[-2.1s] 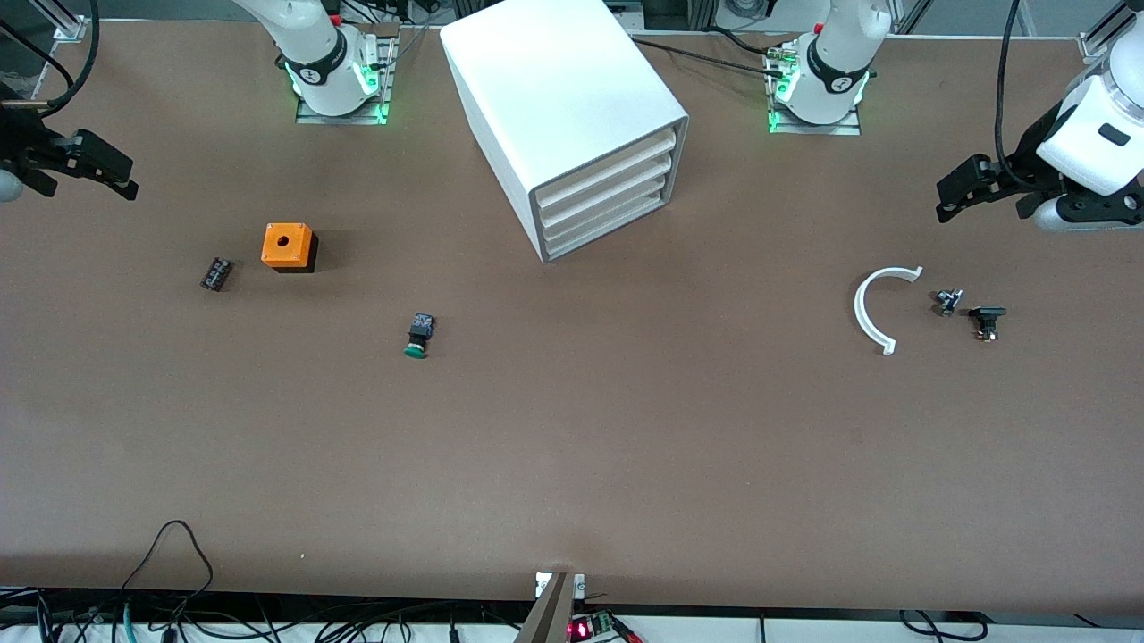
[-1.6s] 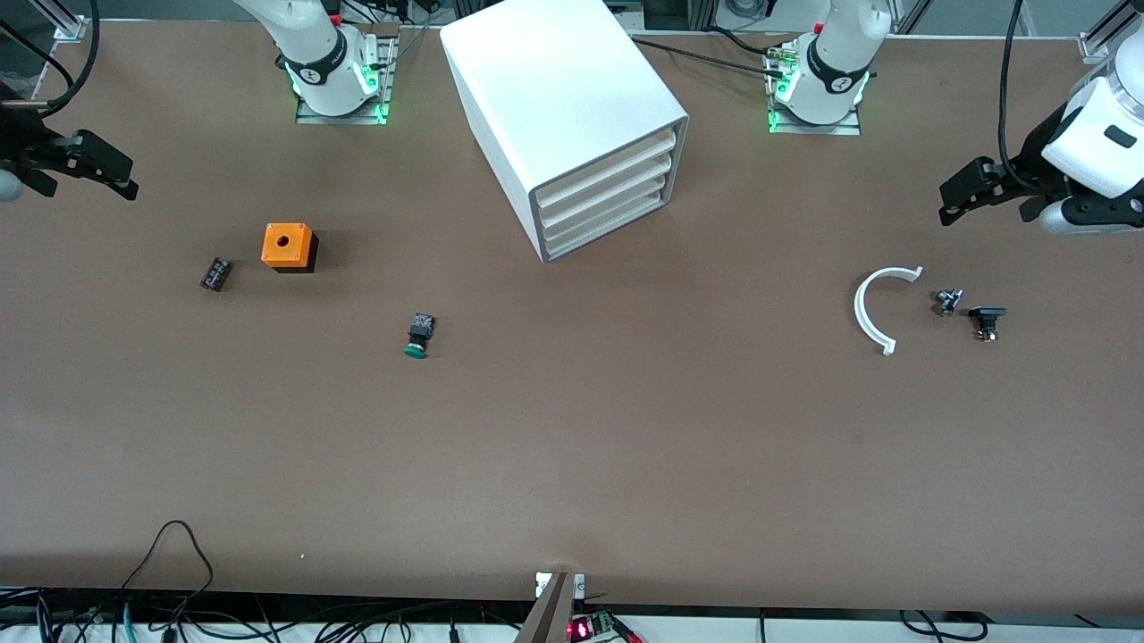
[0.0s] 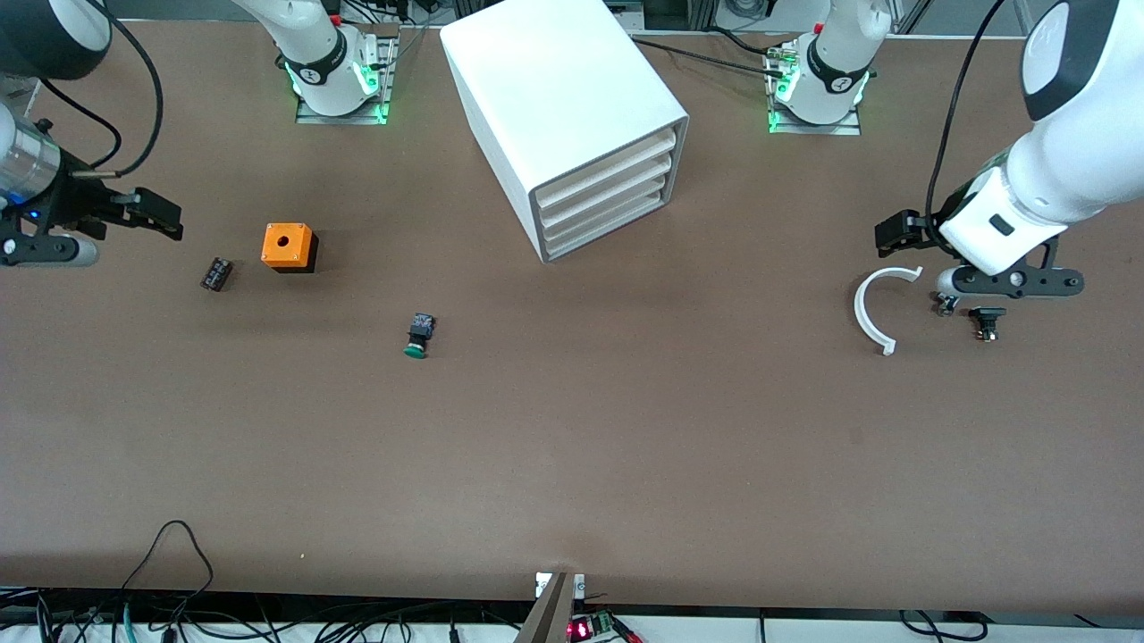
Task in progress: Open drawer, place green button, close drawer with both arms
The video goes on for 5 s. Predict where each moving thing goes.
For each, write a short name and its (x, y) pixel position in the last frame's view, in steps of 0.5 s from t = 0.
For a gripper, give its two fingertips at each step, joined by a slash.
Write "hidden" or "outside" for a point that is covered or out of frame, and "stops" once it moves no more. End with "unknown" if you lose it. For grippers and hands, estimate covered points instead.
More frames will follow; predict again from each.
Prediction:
white drawer: (581, 184) (581, 184) (581, 184) (581, 184) (581, 184) (581, 184) (591, 193) (614, 219) (633, 244) stops
robot's left gripper: (883, 250)/(951, 252) (839, 271)/(899, 275) (748, 269)/(790, 272) (668, 240)/(699, 253) (624, 205)/(647, 220) (608, 199)/(626, 210) (613, 207)/(620, 211) (654, 258)/(659, 261) (673, 286)/(686, 292) (713, 318)/(741, 329) (741, 329)/(769, 341)
robot's right gripper: (106, 232)/(176, 233) (126, 243)/(193, 242) (183, 280)/(247, 276) (265, 310)/(323, 302) (324, 327)/(375, 328) (364, 320)/(412, 324) (390, 315)/(435, 320) (395, 317)/(438, 324) (403, 326)/(431, 329) (407, 338)/(427, 340) (384, 355)/(407, 350)

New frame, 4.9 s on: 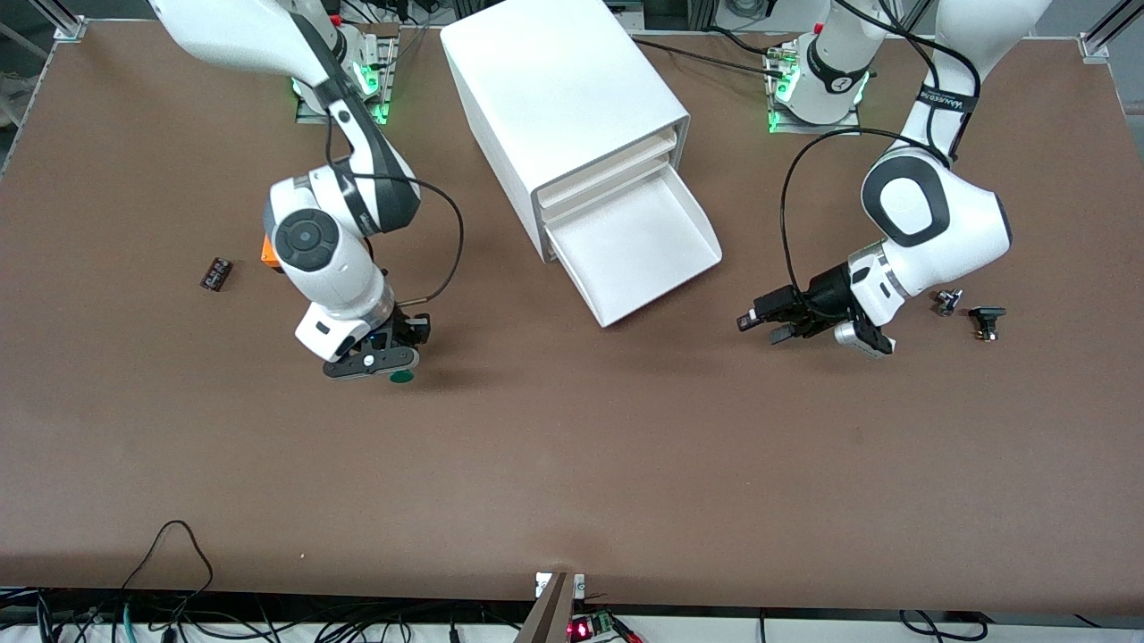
green push button: (408, 355) (455, 350) (567, 309) (595, 288) (618, 268) (632, 250) stops
robot's left gripper: (740, 328)/(768, 340) (790, 335)/(823, 351) (848, 302)/(900, 335) (940, 242)/(1011, 254) (950, 243)/(1019, 233) (954, 245)/(1021, 232) (953, 244)/(1022, 234) (941, 270)/(1010, 265) (821, 329)/(874, 317) (718, 359)/(761, 341) (663, 343)/(700, 324)
robot's right gripper: (390, 353)/(412, 349) (438, 350)/(460, 335) (551, 318)/(560, 296) (618, 268)/(615, 247) (617, 274)/(611, 254) (626, 260)/(618, 242) (627, 261)/(618, 235) (640, 277)/(633, 230) (520, 311)/(550, 258) (397, 326)/(462, 308) (249, 282)/(317, 299)

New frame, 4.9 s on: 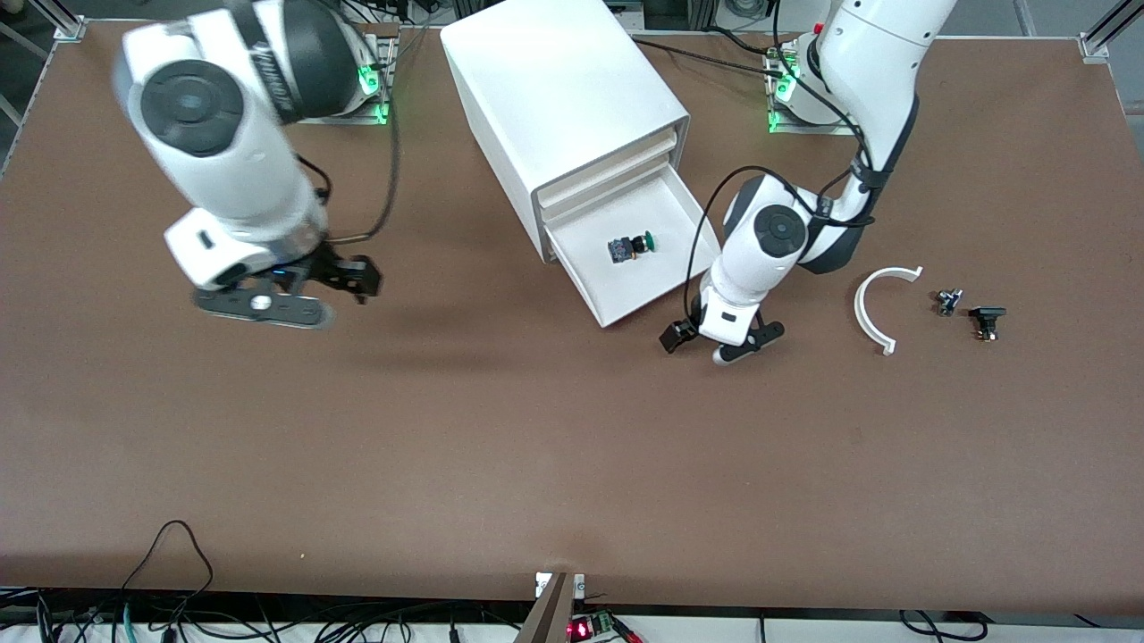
green push button: (631, 246) (620, 233) (607, 212) hidden hidden hidden hidden hidden hidden hidden hidden
white drawer: (633, 245) (619, 229) (604, 207) (593, 193) (588, 189) stops
robot's left gripper: (668, 348)/(706, 329) (644, 312)/(682, 295) (624, 269)/(665, 255) (608, 236)/(651, 226) (603, 224)/(646, 215) (612, 231)/(657, 221) (708, 286)/(752, 262) (864, 280)/(917, 257) (974, 249)/(1042, 245) (990, 234)/(1066, 237) (993, 232)/(1070, 234)
robot's right gripper: (288, 287)/(356, 298) (150, 280)/(221, 298) (92, 263)/(159, 277) (79, 245)/(147, 252) (103, 229)/(170, 233) (102, 221)/(169, 224) stops

